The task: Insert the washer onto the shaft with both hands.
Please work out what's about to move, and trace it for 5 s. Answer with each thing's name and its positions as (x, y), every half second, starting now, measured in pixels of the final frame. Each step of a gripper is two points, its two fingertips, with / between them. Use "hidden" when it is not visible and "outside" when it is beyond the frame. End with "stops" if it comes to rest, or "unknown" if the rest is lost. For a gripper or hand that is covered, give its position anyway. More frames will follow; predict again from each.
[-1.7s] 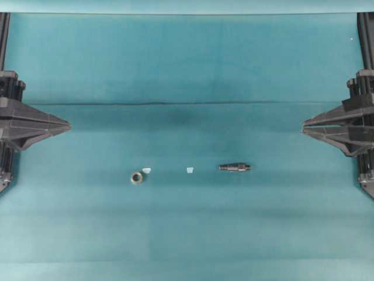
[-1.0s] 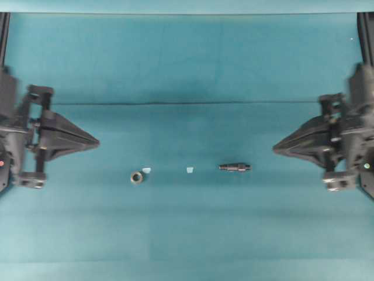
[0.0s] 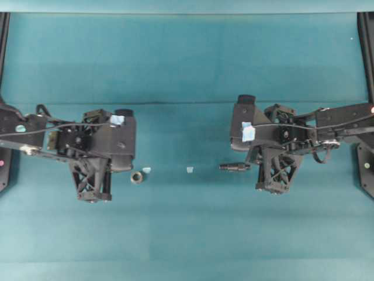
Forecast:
robot's left gripper: (133, 169)/(133, 170) (135, 172)/(135, 173) (136, 164)/(134, 183) (136, 157)/(133, 194) (136, 161)/(134, 196) (141, 164)/(139, 198) (142, 162)/(141, 196) stops
robot's right gripper: (248, 159)/(248, 159) (247, 163)/(247, 163) (245, 175)/(245, 154) (239, 182)/(238, 144) (238, 185)/(237, 148) (238, 185)/(239, 149) (237, 185)/(238, 150) (238, 186)/(239, 150) (241, 180)/(243, 145) (240, 181)/(242, 145) (241, 186)/(242, 150)

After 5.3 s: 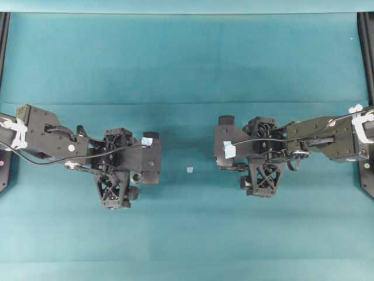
robot's left gripper: (143, 162)/(142, 196) (143, 164)/(142, 195) (143, 175)/(142, 187) (143, 175)/(142, 187) (143, 175)/(143, 187) (144, 175)/(143, 187) (147, 175)/(147, 188) (147, 163)/(146, 199) (120, 145)/(116, 187) (86, 132)/(79, 176) (81, 127)/(73, 172)
robot's right gripper: (240, 184)/(242, 149) (241, 182)/(242, 150) (241, 166)/(241, 163) (241, 166)/(241, 163) (240, 166)/(240, 163) (238, 166)/(238, 163) (239, 169)/(239, 166) (241, 193)/(241, 154) (241, 164)/(243, 121) (259, 156)/(260, 110) (279, 155)/(280, 110)

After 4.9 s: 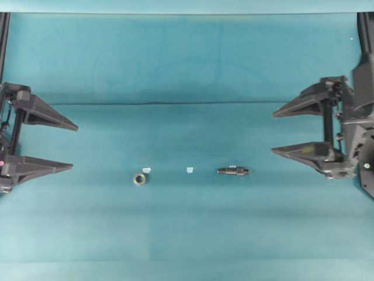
robot's left gripper: (82, 128)/(74, 172) (72, 123)/(63, 169) stops
robot's right gripper: (275, 155)/(277, 109) (296, 157)/(293, 110) stops

